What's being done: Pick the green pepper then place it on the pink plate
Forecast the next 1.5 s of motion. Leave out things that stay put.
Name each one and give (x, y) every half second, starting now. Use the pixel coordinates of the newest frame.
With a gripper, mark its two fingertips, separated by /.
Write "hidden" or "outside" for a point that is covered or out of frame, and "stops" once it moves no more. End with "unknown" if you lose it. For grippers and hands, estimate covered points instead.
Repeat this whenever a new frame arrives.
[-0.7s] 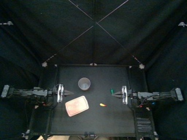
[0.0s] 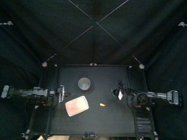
right gripper: (112, 92)/(113, 96) (114, 90)/(113, 94) stops

